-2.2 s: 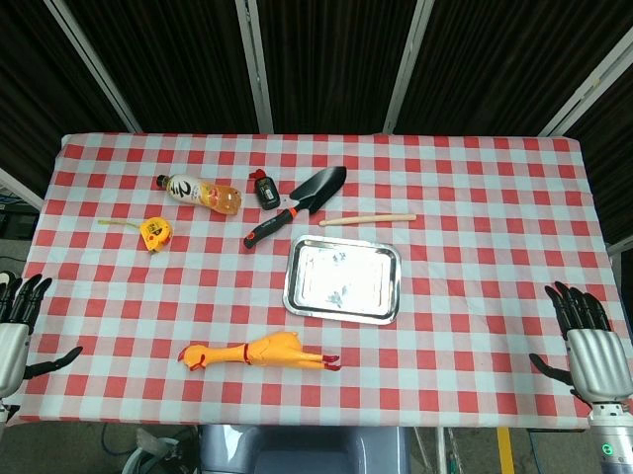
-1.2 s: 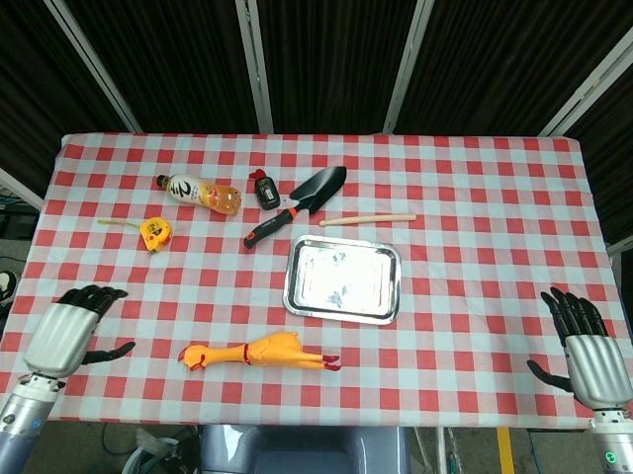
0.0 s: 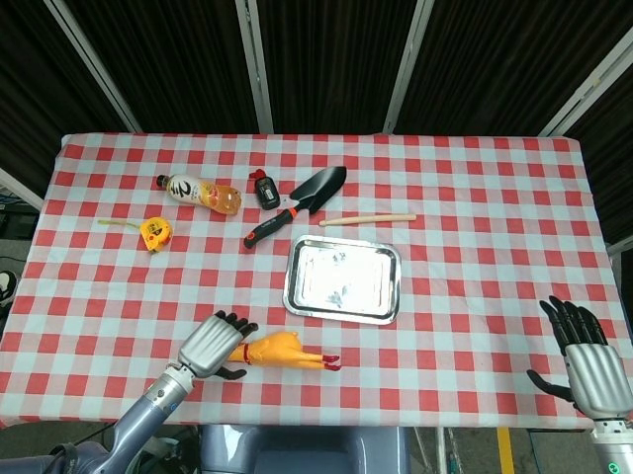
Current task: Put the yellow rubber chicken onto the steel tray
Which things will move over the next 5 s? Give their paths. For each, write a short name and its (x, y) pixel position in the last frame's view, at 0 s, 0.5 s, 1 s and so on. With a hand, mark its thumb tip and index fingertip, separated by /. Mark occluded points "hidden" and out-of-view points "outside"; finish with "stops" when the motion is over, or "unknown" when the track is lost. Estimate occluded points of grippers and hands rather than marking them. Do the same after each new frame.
yellow rubber chicken: (261, 353) (261, 353) (263, 350) (236, 303) (254, 287) (288, 285) (315, 286) (324, 286) (335, 284) (346, 286) (348, 286)
left hand: (245, 372)/(257, 327) (255, 365)/(263, 334) (261, 359)/(265, 329) (236, 313)/(242, 281) (254, 298)/(265, 264) (290, 295)/(304, 261) (317, 297)/(332, 262) (327, 297)/(341, 262) (338, 295)/(353, 260) (350, 298)/(365, 264) (352, 300)/(367, 266)
right hand: (527, 371)/(540, 301) (531, 371)/(546, 301) (532, 366)/(552, 296) (495, 356)/(507, 279) (445, 343)/(449, 268) (403, 332)/(400, 262) (394, 324)/(392, 258) (390, 316)/(391, 255) (388, 316)/(389, 256) (386, 309)/(384, 259) (389, 303)/(386, 267)

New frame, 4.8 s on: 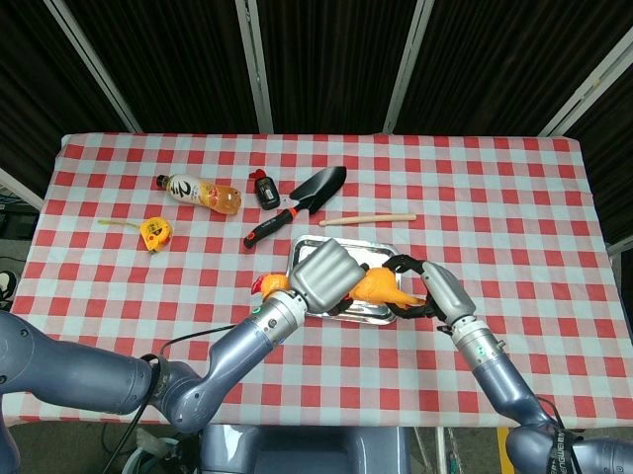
yellow rubber chicken: (348, 286) (348, 285) (347, 285) (345, 284) (351, 286) (354, 288) (354, 289) (354, 289) (346, 290) (335, 290) (314, 282)
left hand: (352, 300)/(367, 266) (352, 300)/(367, 266) (352, 299)/(366, 266) (350, 294)/(365, 262) (356, 297)/(371, 265) (360, 300)/(374, 268) (359, 300)/(373, 269) (359, 300)/(373, 269) (351, 301)/(364, 269) (338, 301)/(349, 269) (315, 291)/(320, 260)
right hand: (387, 304)/(383, 266) (392, 302)/(392, 270) (392, 302)/(393, 271) (394, 329)/(391, 268) (391, 322)/(389, 268) (387, 310)/(385, 272) (386, 306)/(384, 271) (387, 305)/(385, 270) (399, 321)/(398, 260) (433, 329)/(435, 255) (493, 303)/(521, 232)

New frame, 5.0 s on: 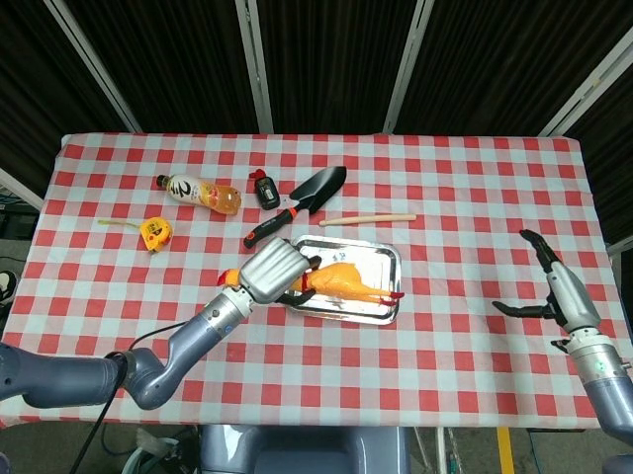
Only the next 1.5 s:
left hand: (315, 291)/(319, 260) (322, 289)/(324, 261) (302, 304)/(318, 242) (269, 293)/(277, 223)
right hand: (493, 303)/(520, 232) (498, 299)/(530, 228) (505, 296)/(537, 228) (521, 294)/(554, 231)

